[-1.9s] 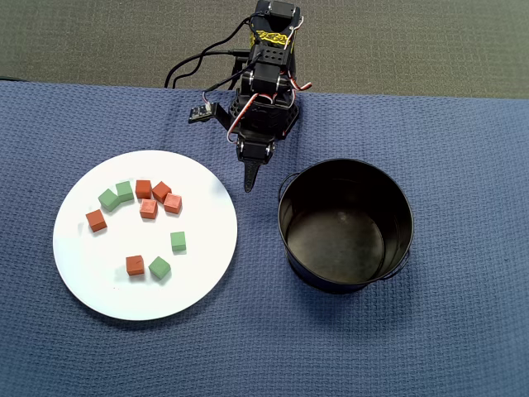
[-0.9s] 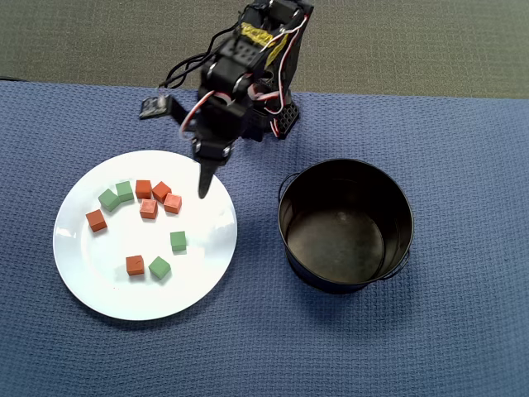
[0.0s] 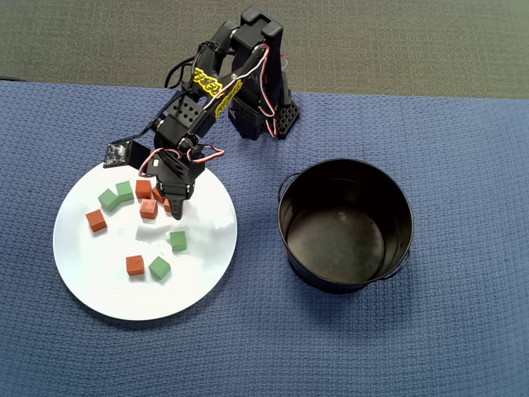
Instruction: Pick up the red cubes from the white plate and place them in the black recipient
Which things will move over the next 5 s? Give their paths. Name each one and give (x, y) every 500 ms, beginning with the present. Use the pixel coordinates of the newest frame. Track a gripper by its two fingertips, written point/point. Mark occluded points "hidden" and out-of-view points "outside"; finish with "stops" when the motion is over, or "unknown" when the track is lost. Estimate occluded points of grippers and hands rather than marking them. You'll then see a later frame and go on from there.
red cube: (173, 203) (173, 203) (169, 200) (220, 204) (301, 220) (342, 219) (345, 215) stops
red cube: (135, 265) (135, 265) (135, 265) (135, 265) (135, 265) (135, 265) (135, 265) (135, 265) (135, 266) (134, 267) (129, 248)
gripper: (181, 196)/(179, 211) (176, 200)/(175, 213) (166, 201)/(166, 203) (209, 196)/(209, 198) (318, 196)/(320, 199) (232, 210)/(238, 234) (130, 226)/(128, 249) (120, 241)/(119, 263) (138, 262)/(141, 281) (139, 264)/(140, 274) (131, 254)/(130, 257)

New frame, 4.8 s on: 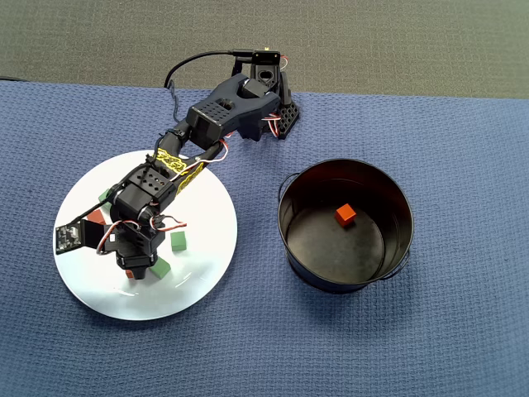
red cube: (134, 268) (174, 233) (296, 228) (352, 241) stops
gripper: (137, 265)/(138, 268) (156, 226)/(155, 228) (313, 214)/(315, 216) (265, 214)/(271, 237) (142, 201)/(147, 220) (108, 197)/(111, 215) (120, 199)/(115, 214) (135, 207)/(131, 222) (128, 207)/(124, 223) (135, 204)/(132, 220) (143, 199)/(141, 214)

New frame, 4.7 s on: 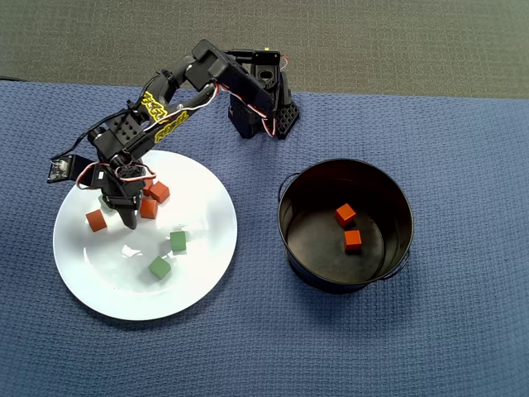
red cube: (353, 240) (353, 240) (353, 240) (353, 240) (353, 240) (357, 239) (365, 240) (363, 236) stops
red cube: (149, 208) (149, 209) (149, 209) (144, 208) (218, 208) (288, 220) (299, 255) stops
gripper: (138, 203)/(135, 219) (142, 202)/(140, 214) (147, 204)/(145, 215) (147, 206)/(146, 209) (174, 208)/(173, 210) (307, 202)/(308, 204) (281, 197)/(290, 214) (158, 191)/(163, 209) (147, 185)/(157, 202) (146, 191)/(162, 204) (141, 200)/(156, 213)

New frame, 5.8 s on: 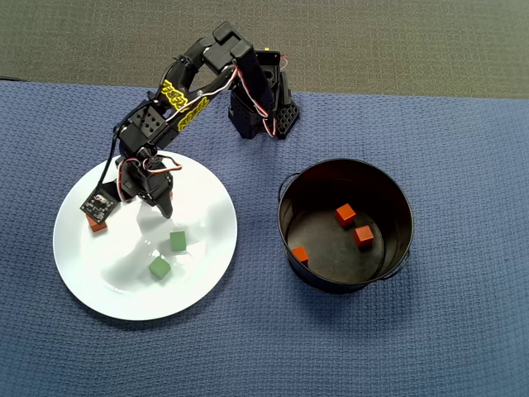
red cube: (163, 193) (164, 194) (165, 194) (166, 194) (171, 198) (213, 214) (274, 225) (333, 230) (345, 231) stops
gripper: (145, 204)/(158, 214) (150, 200)/(162, 210) (157, 196)/(170, 206) (159, 195)/(171, 203) (162, 195)/(164, 197) (185, 215)/(186, 218) (311, 212)/(312, 214) (263, 215)/(278, 238) (131, 170)/(139, 194) (141, 163)/(147, 187) (135, 169)/(142, 186)

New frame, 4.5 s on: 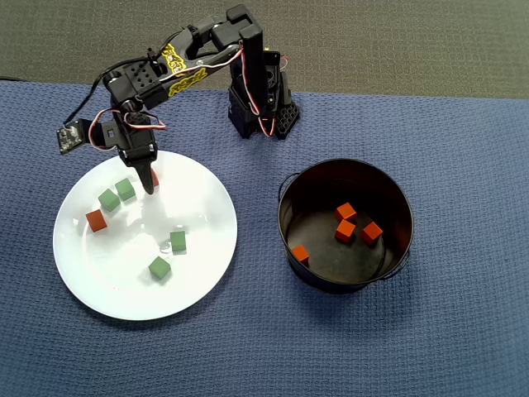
red cube: (149, 179) (149, 179) (148, 177) (147, 175) hidden (251, 215) (343, 229) (356, 247) stops
gripper: (141, 163)/(147, 187) (135, 169)/(142, 186) (141, 171)/(147, 185) (140, 172)/(141, 174) (144, 181)/(144, 183) (256, 236)/(257, 237) (335, 213)/(351, 225) (198, 214)/(205, 234) (97, 205)/(107, 224) (83, 211)/(93, 227) (79, 212)/(88, 225)

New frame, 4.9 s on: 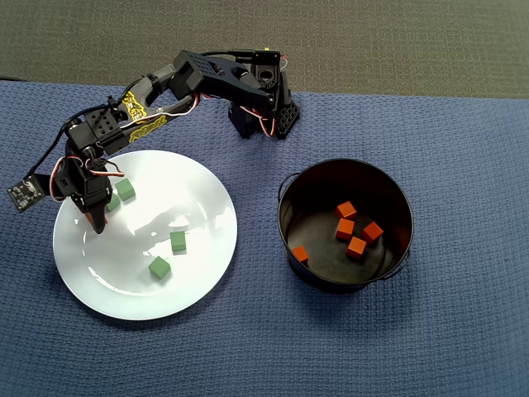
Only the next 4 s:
red cube: (96, 218) (96, 218) (94, 211) (98, 210) (171, 205) (308, 216) (343, 243) stops
gripper: (80, 211)/(89, 226) (82, 211)/(89, 222) (90, 209)/(92, 214) (96, 210)/(97, 212) (166, 206)/(167, 208) (317, 201)/(319, 203) (285, 199)/(290, 210) (180, 176)/(179, 178) (210, 186)/(210, 186)

